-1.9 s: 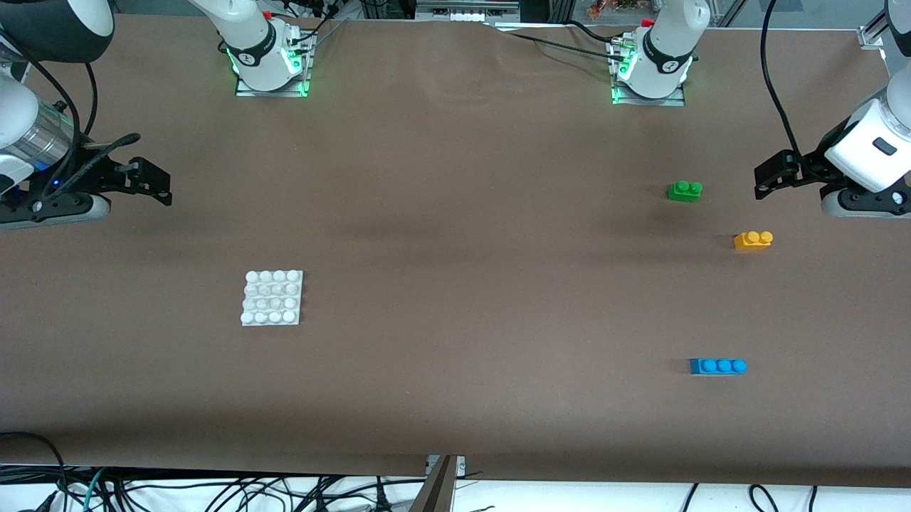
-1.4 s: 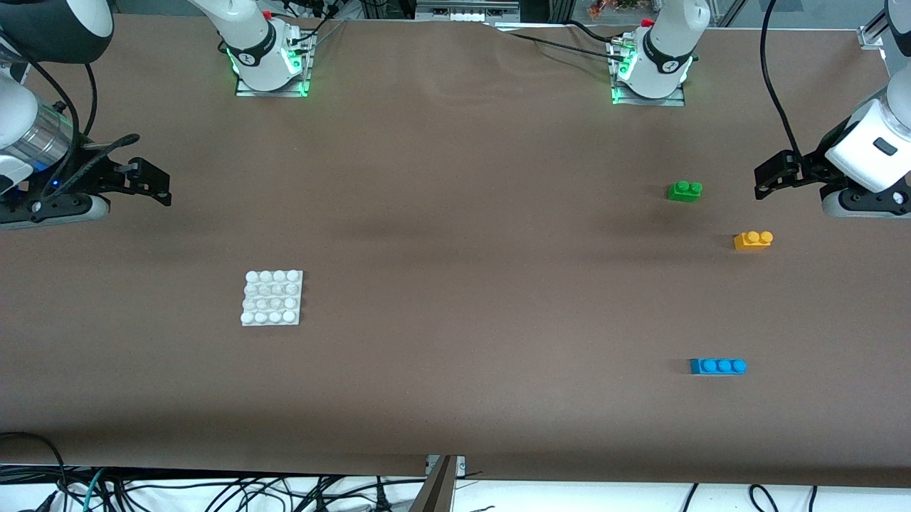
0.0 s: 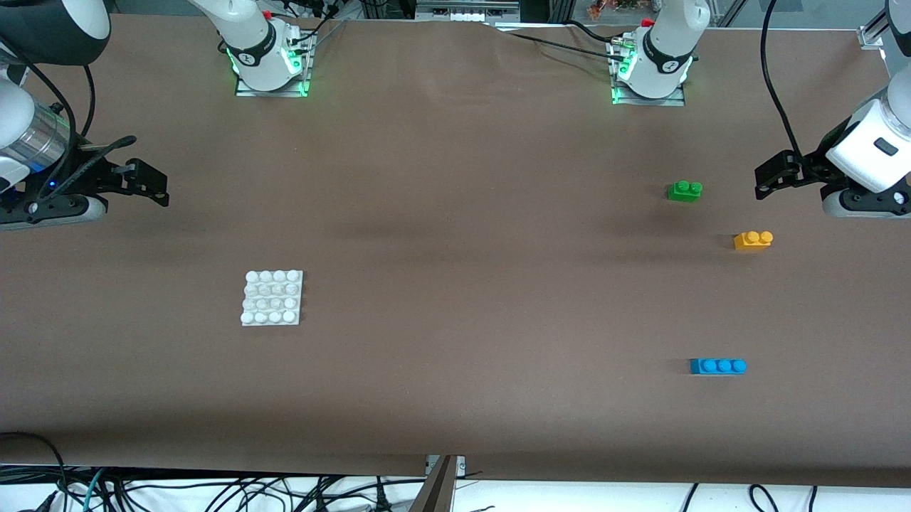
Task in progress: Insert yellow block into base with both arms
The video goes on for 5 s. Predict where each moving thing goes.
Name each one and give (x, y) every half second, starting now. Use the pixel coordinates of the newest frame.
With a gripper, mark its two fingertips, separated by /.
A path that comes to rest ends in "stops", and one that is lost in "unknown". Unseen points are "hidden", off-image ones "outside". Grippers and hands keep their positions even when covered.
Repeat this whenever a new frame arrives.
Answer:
robot's right gripper: (109, 207)/(164, 202) (109, 207)/(164, 202) (109, 208)/(164, 202) (109, 208)/(164, 202) (106, 214)/(162, 208) (105, 214)/(161, 208) (149, 243)/(197, 238) (195, 278)/(235, 277) (217, 289)/(254, 290) (224, 295)/(260, 297) (227, 297)/(262, 299)

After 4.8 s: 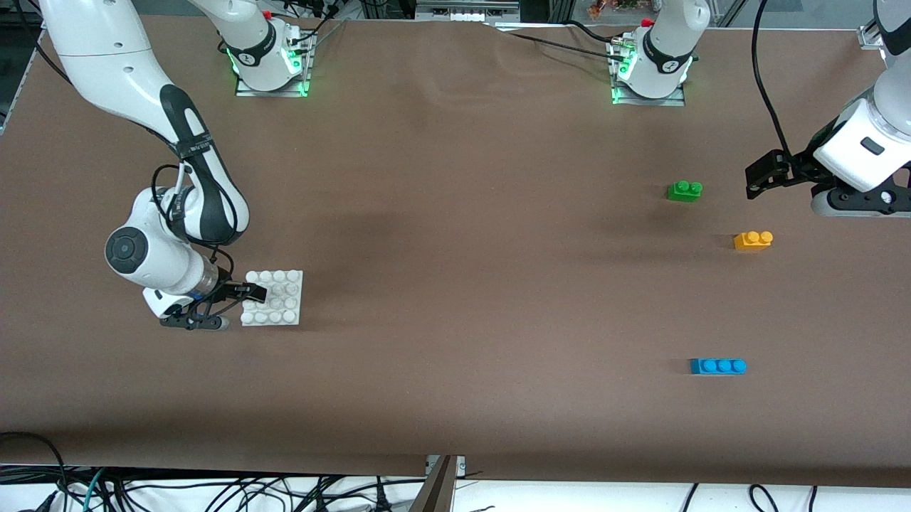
white studded base plate: (272, 297) (272, 297) (273, 297) (273, 298) (281, 297) (292, 296) (325, 293) (358, 290) (401, 282) (442, 271) (470, 263)
robot's right gripper: (226, 296)/(261, 298) (230, 298)/(265, 301) (235, 298)/(269, 302) (242, 300)/(269, 303) (249, 300)/(275, 303) (264, 298)/(290, 301) (298, 295)/(324, 298) (331, 290)/(357, 295) (375, 284)/(401, 288) (414, 268)/(440, 272) (443, 261)/(469, 265)

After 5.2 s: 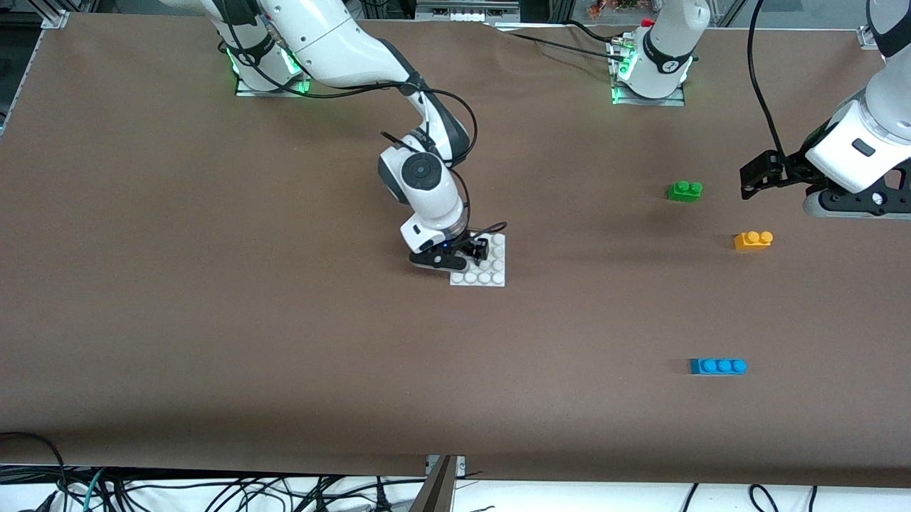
robot's left gripper: (745, 193)/(805, 195) (745, 193)/(805, 195) (745, 193)/(805, 195) (747, 193)/(806, 195) (761, 201)/(820, 199) (773, 205)/(829, 205) (769, 226)/(819, 224) (758, 238)/(802, 238) (746, 239)/(786, 237) (737, 241)/(776, 240) (740, 240)/(778, 239)
robot's right gripper: (451, 257)/(477, 261) (461, 250)/(488, 254) (442, 262)/(480, 269) (333, 272)/(377, 277) (191, 226)/(240, 226) (129, 186)/(182, 184) (115, 170)/(169, 168) stops

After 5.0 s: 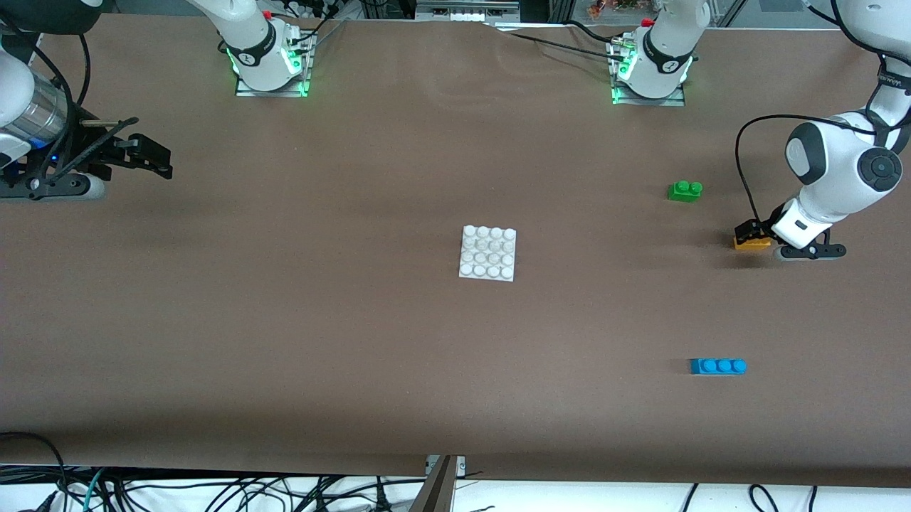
yellow block: (753, 240) (753, 240) (754, 240) (756, 241) (761, 241) (752, 235) (700, 227) (622, 216) (580, 222) (537, 228) (504, 237)
robot's left gripper: (740, 240)/(778, 239) (738, 240)/(775, 239) (740, 239)/(770, 241) (747, 238)/(772, 240) (753, 239)/(781, 242) (750, 234)/(782, 238) (689, 223)/(722, 228) (607, 210)/(639, 214) (554, 213)/(585, 216) (517, 222)/(546, 224) (487, 235)/(513, 237)

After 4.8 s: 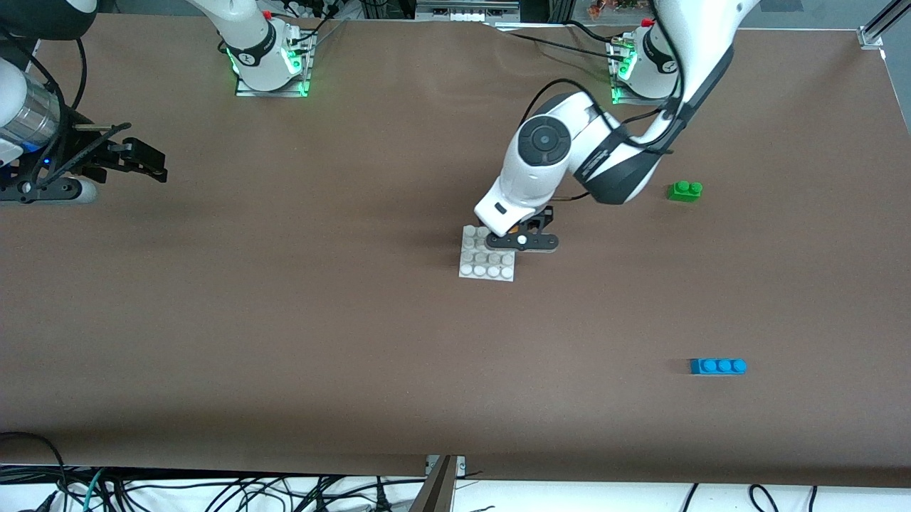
yellow block: (515, 232) (499, 239) (492, 239) stops
robot's left gripper: (494, 227)/(522, 228) (484, 239)/(510, 242) (478, 236)/(503, 239) (476, 239)/(501, 242) (477, 239)/(502, 243) (477, 239)/(502, 243) (477, 239)/(502, 243) (473, 238)/(505, 242) (476, 241)/(514, 244) (525, 232)/(572, 229) (664, 221)/(719, 218)

